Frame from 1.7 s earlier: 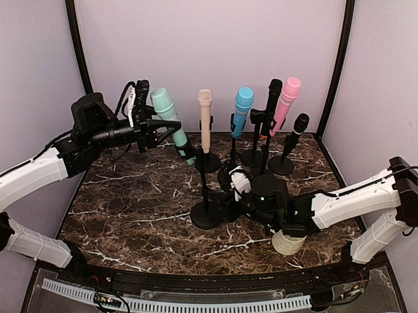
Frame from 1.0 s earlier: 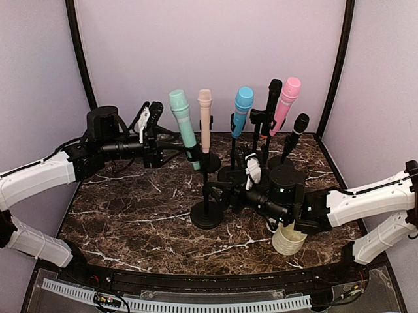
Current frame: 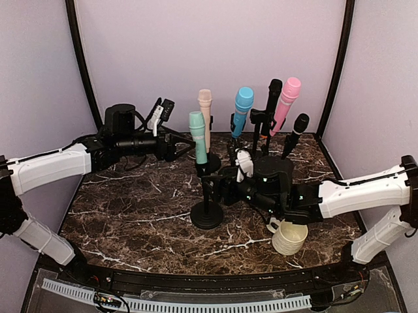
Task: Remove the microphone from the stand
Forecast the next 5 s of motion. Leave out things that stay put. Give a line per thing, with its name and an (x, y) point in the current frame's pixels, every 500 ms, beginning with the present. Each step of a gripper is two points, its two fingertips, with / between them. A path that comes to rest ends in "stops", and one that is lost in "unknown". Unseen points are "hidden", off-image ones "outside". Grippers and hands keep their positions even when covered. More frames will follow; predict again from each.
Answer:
black microphone stand: (206, 198) (206, 198) (206, 198) (206, 198) (206, 198) (205, 199) (204, 200) (202, 201) (200, 203) stops
robot's left gripper: (184, 137)/(194, 145) (192, 139)/(203, 145) (196, 139)/(206, 144) (199, 140)/(210, 146) (204, 137)/(211, 142) (204, 138)/(208, 141) (199, 140)/(203, 142) (197, 141)/(201, 144) stops
robot's right gripper: (202, 179)/(223, 172) (195, 183)/(210, 178) (201, 184)/(209, 182) (202, 183)/(209, 181) (202, 183)/(209, 181) (203, 183)/(209, 181) (201, 186)/(207, 184) (197, 190)/(203, 186) (195, 191)/(201, 188) stops

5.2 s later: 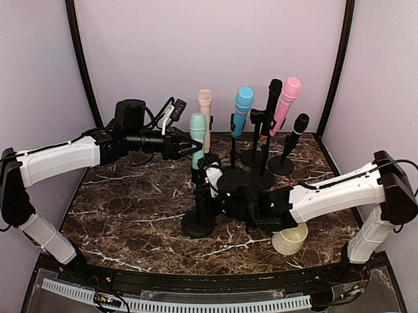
mint green microphone: (197, 147) (197, 145) (196, 144) (190, 146) (185, 148) (184, 150) (184, 150) (183, 150) (185, 150) (184, 152) (191, 173)
black microphone stand: (198, 206) (197, 205) (196, 205) (195, 207) (193, 208) (192, 209) (191, 209) (190, 209) (192, 212) (197, 216) (193, 231)
robot's left gripper: (198, 142)/(201, 146) (196, 139)/(200, 143) (195, 137)/(199, 141) (190, 140)/(194, 143) (182, 140)/(186, 143) (181, 142)/(186, 145) (180, 142)/(186, 145) (180, 142)/(185, 144) (183, 144)/(187, 147) (183, 143)/(184, 148) (192, 166)/(191, 172)
robot's right gripper: (194, 193)/(200, 190) (193, 191)/(199, 188) (193, 191)/(199, 187) (193, 192)/(199, 189) (189, 193)/(195, 190) (188, 196)/(194, 194) (187, 197)/(193, 194) (186, 197)/(192, 194) (186, 198)/(194, 194) (192, 197)/(215, 186) (206, 194)/(228, 184)

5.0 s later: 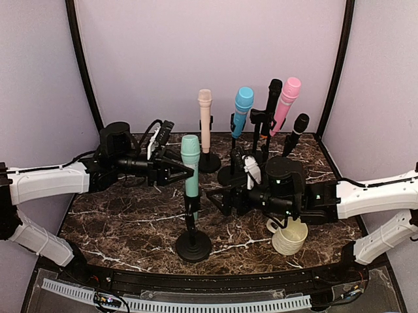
mint green microphone: (192, 175) (195, 176) (198, 177) (200, 178) (208, 176) (210, 175) (213, 175) (220, 173) (234, 170) (242, 169) (247, 169)
black microphone stand: (193, 232) (193, 233) (194, 233) (194, 233) (199, 231) (200, 231) (202, 229) (204, 227) (207, 224) (212, 223) (216, 223)
robot's left gripper: (193, 167)/(192, 173) (198, 171)/(196, 178) (200, 172)/(198, 179) (171, 144)/(181, 162) (188, 198)/(201, 218) (190, 197)/(203, 212) (196, 204)/(203, 212) (201, 205)/(205, 211) (211, 201)/(216, 207) (220, 197)/(224, 203) (221, 197)/(226, 203)
robot's right gripper: (208, 193)/(228, 183) (196, 163)/(214, 154) (183, 152)/(194, 148) (189, 150)/(202, 146) (198, 145)/(213, 143) (200, 145)/(215, 143) (202, 144)/(217, 143) (212, 146)/(226, 144) (232, 146)/(242, 143) (243, 141)/(252, 139) (248, 140)/(257, 140)

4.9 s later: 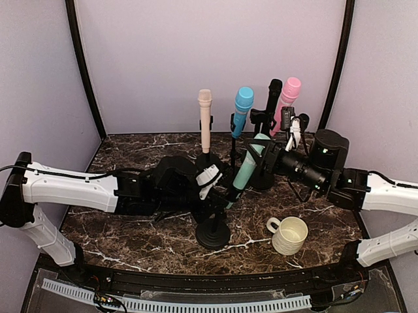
mint green microphone: (247, 169) (252, 171) (253, 172) (251, 171) (253, 166) (267, 143) (281, 142) (275, 149) (248, 159) (240, 160) (227, 154)
robot's left gripper: (221, 197)/(225, 203) (224, 200)/(228, 206) (223, 200)/(227, 207) (221, 200)/(225, 206) (219, 200)/(222, 207) (214, 202)/(218, 208) (204, 201)/(215, 219) (218, 157)/(233, 180) (238, 158)/(250, 182) (244, 155)/(249, 165) (236, 152)/(242, 160)
robot's right gripper: (247, 140)/(257, 140) (253, 145)/(261, 143) (255, 145)/(263, 143) (254, 141)/(264, 142) (254, 139)/(264, 140) (273, 112)/(284, 115) (287, 111)/(297, 114) (275, 117)/(282, 117) (249, 127)/(251, 121) (242, 130)/(244, 124) (241, 128)/(246, 120)

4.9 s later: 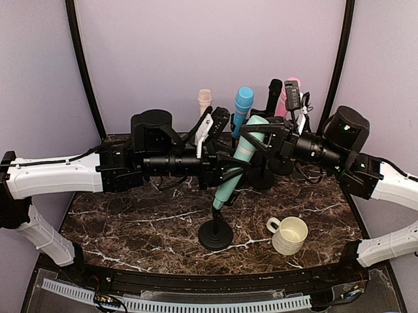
mint green microphone: (240, 160) (190, 135) (150, 154) (135, 162) (130, 166) stops
robot's left gripper: (242, 155)/(247, 164) (190, 131)/(198, 136) (148, 150)/(156, 151) (134, 158)/(141, 159) (130, 165)/(137, 166) (127, 165)/(141, 168) (124, 153)/(141, 156) (169, 127)/(187, 133) (194, 129)/(215, 132) (196, 121)/(215, 122) (198, 122)/(213, 123)
robot's right gripper: (241, 129)/(244, 124) (251, 121)/(261, 116) (257, 144)/(272, 142) (260, 153)/(276, 152) (257, 158)/(273, 158) (254, 164)/(270, 163) (251, 166)/(268, 164) (252, 166)/(271, 164) (263, 161)/(281, 160) (262, 165)/(280, 164) (262, 165)/(280, 164)

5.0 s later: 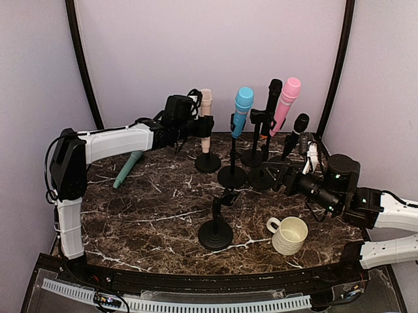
beige microphone: (205, 120) (205, 120) (193, 125) (176, 141) (177, 161) (176, 165) (176, 166) (176, 166) (176, 166) (175, 165) (174, 158)
black microphone stand: (208, 150) (208, 150) (196, 160) (183, 178) (193, 198) stops
robot's left gripper: (198, 122)/(213, 123) (201, 123)/(211, 124) (186, 124)/(196, 128) (172, 147)/(179, 152) (179, 165)/(182, 173) (173, 162)/(178, 180) (165, 151)/(173, 172) (167, 163)/(175, 183) (170, 166)/(177, 186) (166, 162)/(177, 181) (158, 155)/(172, 173)
robot's right gripper: (262, 165)/(280, 164) (263, 164)/(281, 163) (259, 164)/(278, 163) (243, 168)/(260, 164) (220, 185)/(237, 173) (206, 185)/(224, 169) (201, 185)/(215, 167) (193, 189)/(206, 173) (189, 188)/(202, 172) (188, 188)/(199, 172) (185, 193)/(196, 177)

